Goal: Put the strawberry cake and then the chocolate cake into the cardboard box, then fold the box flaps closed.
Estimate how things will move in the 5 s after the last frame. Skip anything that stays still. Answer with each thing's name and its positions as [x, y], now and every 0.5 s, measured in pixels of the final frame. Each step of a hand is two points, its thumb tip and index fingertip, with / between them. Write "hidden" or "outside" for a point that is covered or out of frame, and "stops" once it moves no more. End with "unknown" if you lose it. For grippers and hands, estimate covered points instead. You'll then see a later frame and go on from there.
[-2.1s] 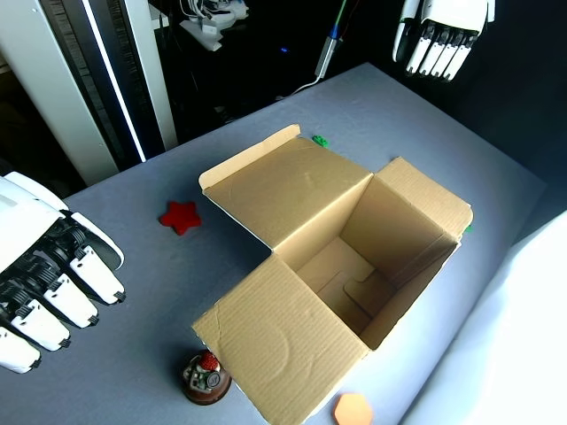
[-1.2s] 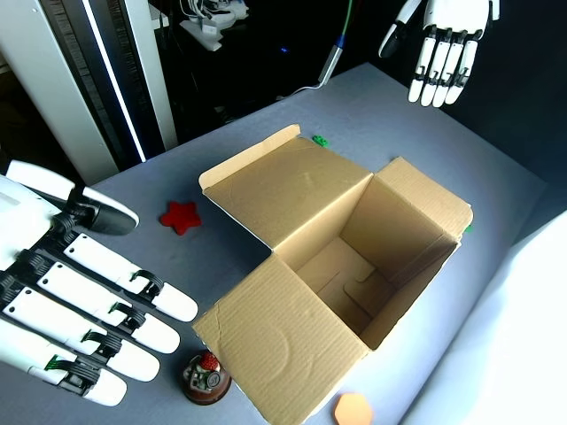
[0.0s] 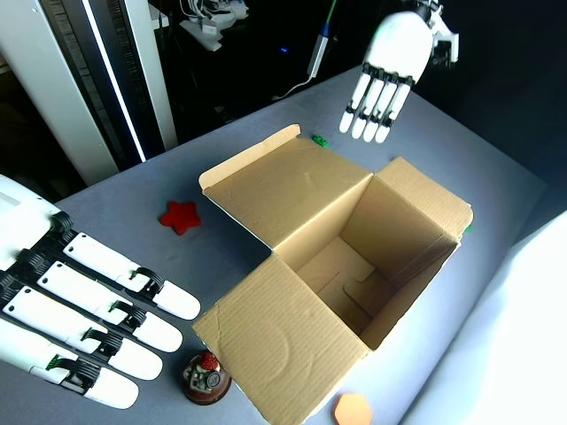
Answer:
left robot hand: [60, 267]/[197, 313] [60, 267]/[198, 309] [60, 267]/[198, 312] [59, 268]/[196, 315] [53, 276]/[191, 324] stops
right robot hand: [365, 102]/[343, 131] [364, 123]/[353, 154] [372, 144]/[366, 175] [376, 163]/[374, 191] [378, 177]/[380, 207] [381, 184]/[382, 216] [388, 186]/[387, 218] [391, 189]/[389, 217] [389, 187]/[388, 213] [403, 165]/[408, 191] [417, 144]/[425, 175]

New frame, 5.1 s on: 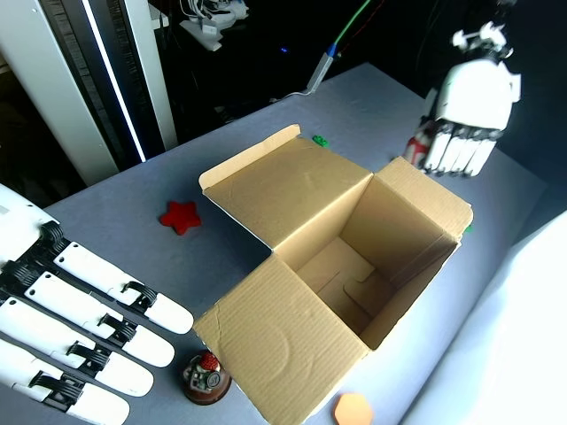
strawberry cake: [423, 150] [443, 136] [438, 141] [403, 162] [393, 185] [387, 199] [374, 218] [360, 238] [350, 250] [342, 256] [338, 259]
left robot hand: [52, 277]/[190, 325] [53, 277]/[191, 324] [51, 280]/[188, 327] [44, 288]/[183, 336] [44, 288]/[183, 336] [41, 296]/[178, 345] [48, 313]/[164, 375] [57, 332]/[147, 410] [90, 332]/[169, 413] [137, 321]/[216, 396] [169, 326]/[242, 399]
right robot hand: [420, 140]/[428, 172] [441, 125]/[446, 162] [436, 128]/[437, 168] [395, 149]/[390, 186] [382, 173]/[376, 215] [373, 187]/[363, 231] [363, 192]/[348, 248] [353, 195]/[333, 266] [361, 184]/[354, 260] [381, 162]/[399, 239] [387, 133]/[415, 204]

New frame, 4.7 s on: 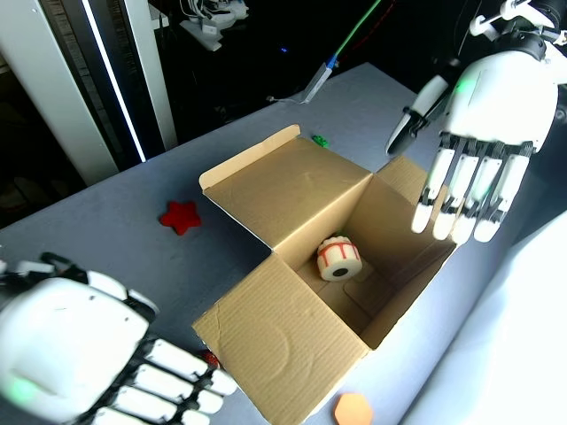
chocolate cake: [206, 378] [206, 378] [207, 378] [203, 375] [197, 369] [181, 392] [222, 383] hidden hidden hidden [352, 297]
left robot hand: [156, 316]/[235, 389] [178, 333]/[248, 406] [193, 344]/[255, 414] [196, 346]/[244, 401] [196, 348]/[229, 388] [178, 370]/[214, 416] [208, 362]/[267, 419] [319, 261]/[390, 292] [341, 235]/[397, 260] [351, 223]/[412, 236] [347, 212]/[444, 239]
right robot hand: [389, 153]/[417, 231] [385, 119]/[413, 186] [374, 92]/[400, 152] [361, 86]/[389, 142] [367, 86]/[403, 141] [365, 87]/[394, 141] [368, 99]/[396, 154] [374, 113]/[406, 161] [365, 125]/[399, 165] [369, 133]/[408, 168] [368, 136]/[408, 169]

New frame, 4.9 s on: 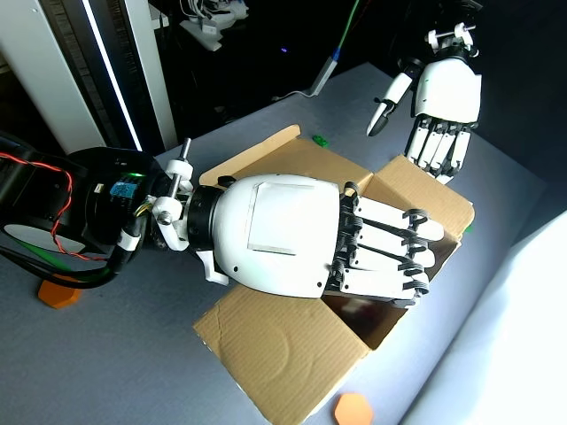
chocolate cake: [352, 297] hidden hidden [331, 290] [331, 290] [331, 290] [331, 290] hidden hidden hidden hidden
cardboard box: [335, 268] [335, 268] [336, 267] [338, 267] [335, 268] [331, 269] [331, 269] [336, 254] stops
left robot hand: [353, 210]/[442, 233] [326, 221]/[449, 266] [244, 286]/[315, 354] [178, 339]/[212, 423] [184, 335]/[229, 416] [197, 309]/[237, 383] [231, 284]/[272, 361] [256, 216]/[315, 274] [258, 202]/[322, 255] [257, 204]/[319, 258] [255, 207]/[316, 261]
right robot hand: [369, 135]/[408, 169] [364, 136]/[407, 168] [374, 132]/[424, 167] [382, 128]/[437, 168] [372, 125]/[420, 176] [351, 124]/[391, 191] [334, 141]/[364, 209] [326, 153]/[359, 200] [332, 148]/[365, 192] [342, 138]/[371, 187] [352, 129]/[377, 182]

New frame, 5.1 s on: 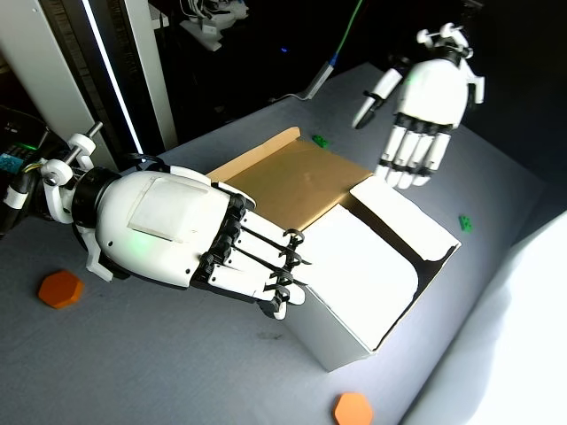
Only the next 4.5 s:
cardboard box: [338, 251] [338, 251] [337, 248] [335, 238] [358, 251] [362, 267] stops
left robot hand: [255, 207]/[315, 261] [254, 207]/[318, 278] [220, 242]/[271, 342] [181, 282]/[213, 409] [193, 270]/[226, 397] [196, 265]/[231, 389] [196, 264]/[231, 388] [198, 260]/[235, 384] [194, 246]/[216, 341] [189, 244]/[192, 289]
right robot hand: [354, 127]/[378, 181] [313, 118]/[329, 158] [283, 113]/[300, 150] [267, 104]/[295, 140] [300, 91]/[322, 148] [338, 147]/[367, 225] [342, 153]/[371, 229] [343, 127]/[370, 194] [340, 100]/[361, 150] [319, 74]/[332, 98]

